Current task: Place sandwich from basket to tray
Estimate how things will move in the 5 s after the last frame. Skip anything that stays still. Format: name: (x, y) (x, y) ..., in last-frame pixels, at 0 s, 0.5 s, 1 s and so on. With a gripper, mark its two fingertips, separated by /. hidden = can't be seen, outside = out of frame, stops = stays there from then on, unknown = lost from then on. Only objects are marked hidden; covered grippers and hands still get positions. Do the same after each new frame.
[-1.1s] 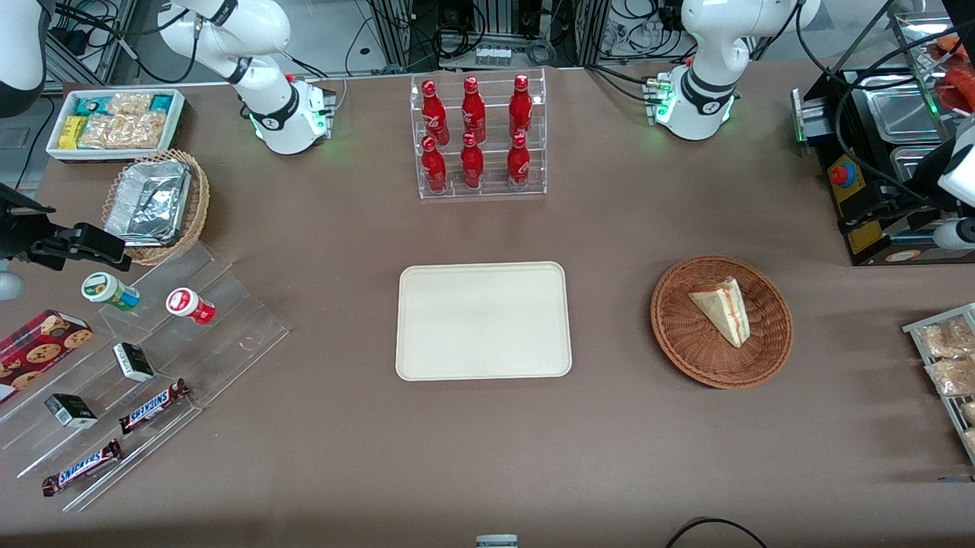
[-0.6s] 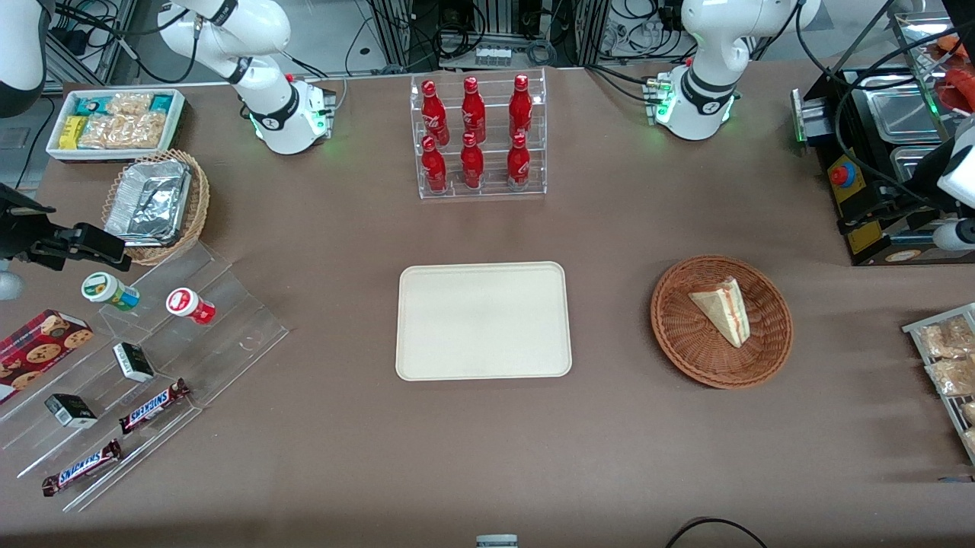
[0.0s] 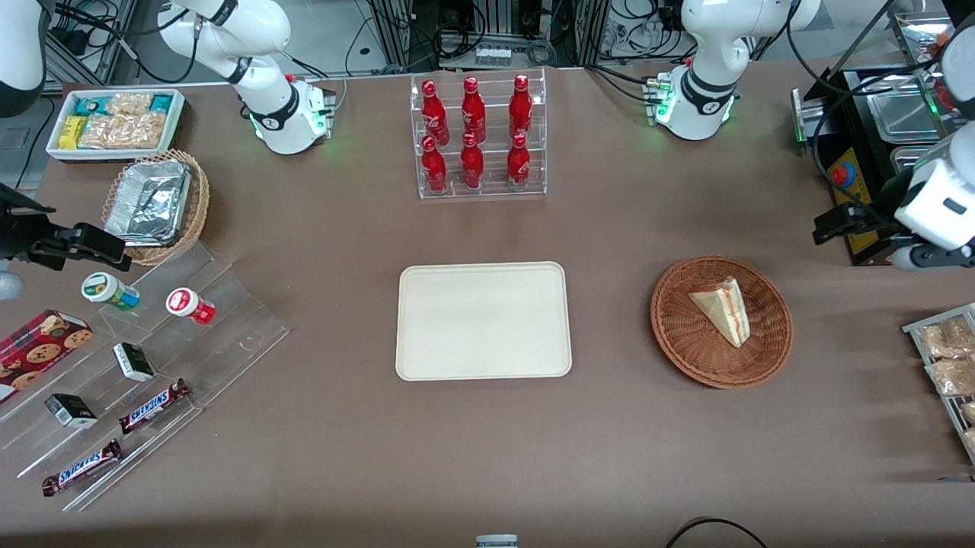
triangular sandwich: (724, 309) (724, 309) (724, 309) (724, 309) (724, 309) (724, 310) (724, 312) (722, 314) (723, 315) (698, 320) (647, 318)
gripper: (818, 239)/(876, 234) (791, 263)/(840, 249) (759, 283)/(804, 267) (738, 298)/(779, 280) (729, 303)/(765, 283) (719, 310)/(753, 289) (711, 310)/(743, 288) (712, 303)/(725, 295) (719, 303)/(728, 298) (697, 305)/(706, 301) (620, 300)/(629, 298)

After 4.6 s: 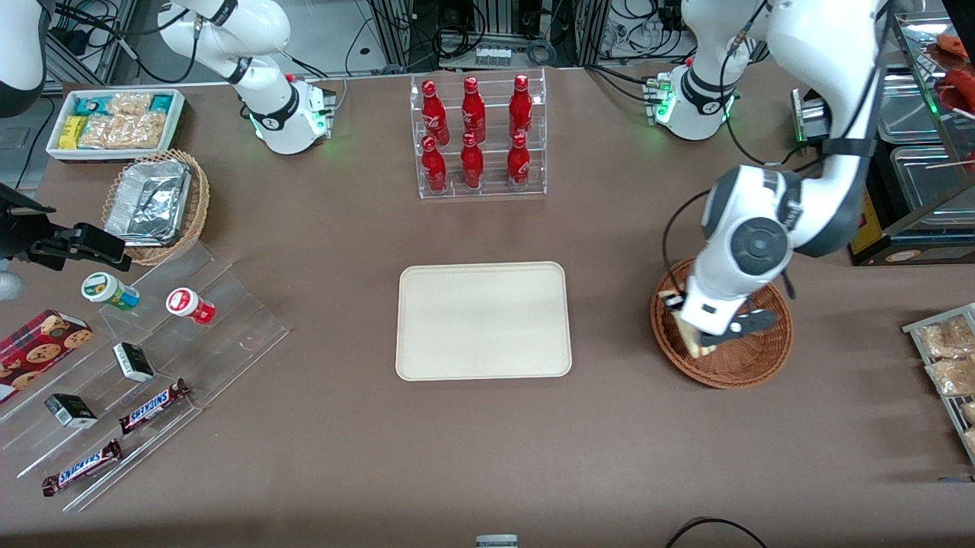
triangular sandwich: (693, 321) (636, 318) (578, 314) (523, 310) (523, 307) (523, 307) (523, 307) hidden (523, 307) stops
gripper: (685, 304)/(693, 301) (602, 298)/(611, 297) (543, 298)/(551, 298) (523, 295)/(532, 295) (524, 295)/(532, 295) (514, 295)/(540, 297) (507, 297)/(547, 299) (508, 306)/(549, 306) (558, 324)/(603, 316) (663, 346)/(709, 328) (737, 307)/(792, 302)

